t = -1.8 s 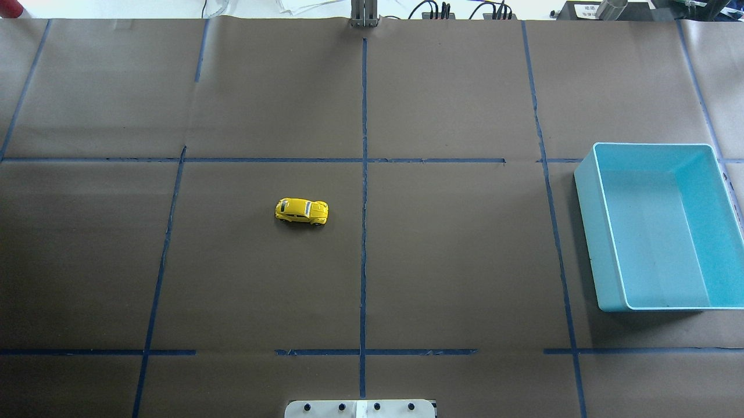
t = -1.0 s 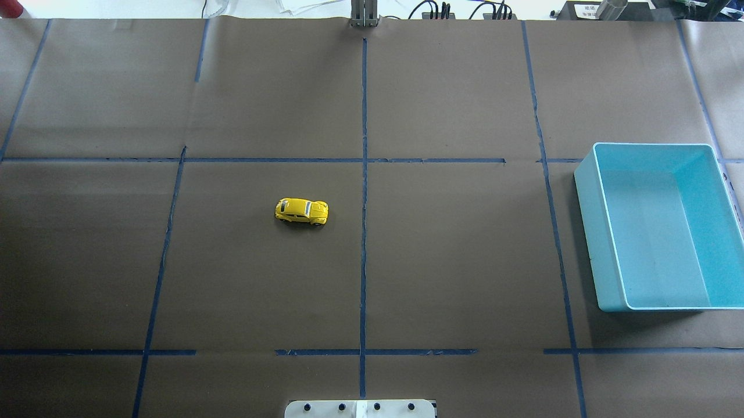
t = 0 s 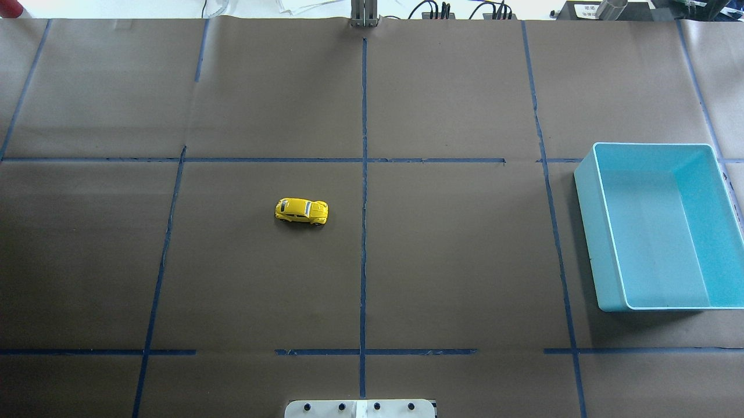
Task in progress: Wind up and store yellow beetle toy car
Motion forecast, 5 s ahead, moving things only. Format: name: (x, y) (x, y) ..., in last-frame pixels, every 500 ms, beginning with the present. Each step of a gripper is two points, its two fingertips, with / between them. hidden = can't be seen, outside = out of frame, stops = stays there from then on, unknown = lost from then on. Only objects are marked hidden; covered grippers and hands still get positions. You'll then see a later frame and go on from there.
robot's left gripper: outside (87, 85)/(112, 116) (178, 115)/(194, 152) (242, 135)/(252, 175) (289, 148)/(295, 189) (302, 159)/(302, 200) (299, 179)/(297, 219) (296, 188)/(294, 227) (297, 192)/(295, 231) (300, 195)/(297, 234) (305, 196)/(302, 231)

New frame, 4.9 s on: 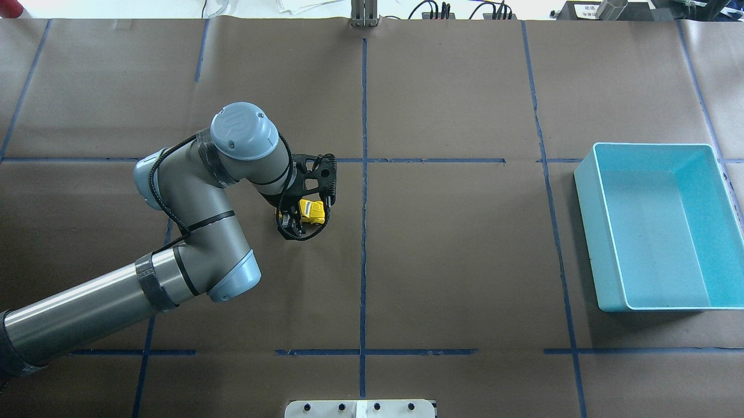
yellow beetle toy car: (302, 211) (302, 211) (302, 211) (323, 206) (348, 224) (354, 227) (357, 229) (352, 230) (342, 229) (327, 229) (315, 231)
robot's left gripper: (304, 196)/(301, 232) (305, 197)/(303, 226) (307, 201)/(305, 220) (324, 196)/(322, 216) (348, 214)/(345, 234) (360, 220)/(358, 241) (360, 222)/(358, 242) (357, 223)/(355, 243) (348, 222)/(346, 242) (332, 220)/(330, 240) (320, 223)/(318, 243)

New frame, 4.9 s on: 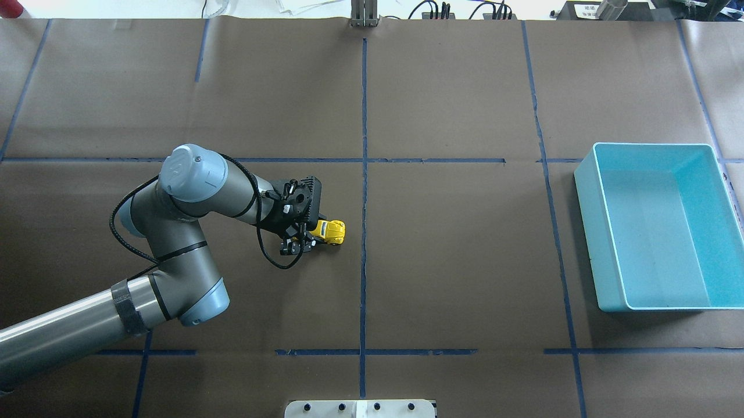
yellow beetle toy car: (319, 231) (307, 232) (299, 233) (306, 236) (365, 239) (472, 243) (537, 244) (554, 245) stops
robot's left gripper: (323, 222)/(321, 242) (312, 222)/(310, 242) (303, 225)/(300, 245) (300, 224)/(296, 248) (299, 214)/(293, 255) (284, 201)/(279, 244) (222, 195)/(220, 239) (83, 148)/(97, 190) outside outside outside
robot's right gripper: outside outside outside outside outside outside outside outside outside (715, 210)/(738, 179) (628, 182)/(640, 143)

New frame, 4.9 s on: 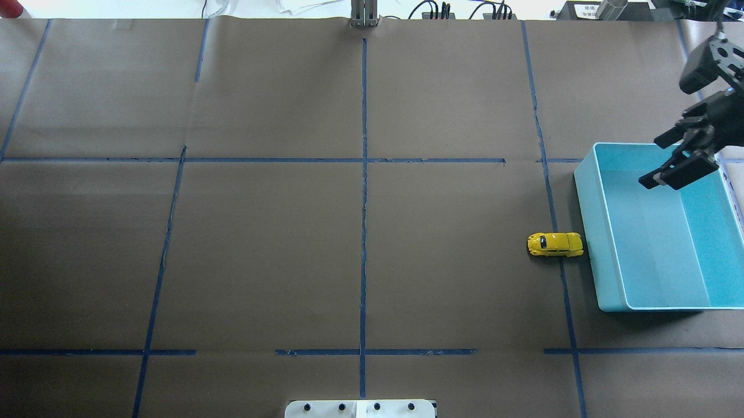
robot's right gripper: (652, 187)/(667, 151) (613, 175)/(622, 131) (592, 211)/(594, 164) (562, 258)/(558, 211) (565, 262)/(558, 218) (564, 266)/(557, 222) (565, 268)/(558, 226) (558, 268)/(550, 226) (556, 269)/(548, 229) (553, 265)/(548, 239) (553, 256)/(549, 235)

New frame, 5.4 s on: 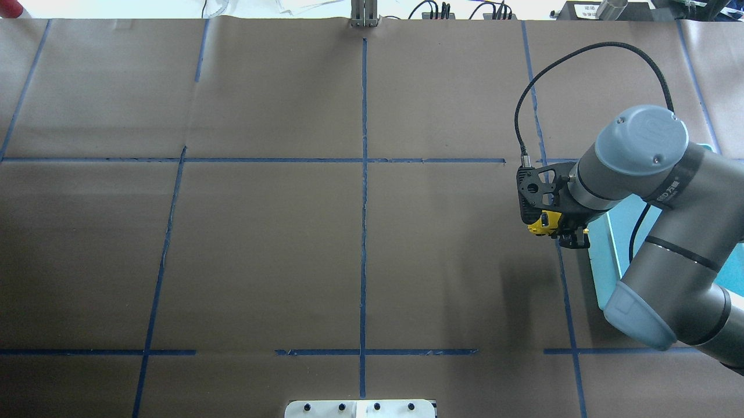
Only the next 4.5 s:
yellow beetle toy car: (558, 224) (593, 206) (631, 210) (654, 208) (657, 214) (654, 216) (649, 221) (641, 231) stops
robot's right gripper: (554, 243)/(550, 222) (576, 218)/(570, 195) (627, 221)/(619, 199) (656, 220)/(647, 198) (656, 223)/(648, 203) (654, 227)/(646, 207) (652, 231)/(643, 208) (653, 237)/(640, 203) (689, 211)/(679, 169) outside

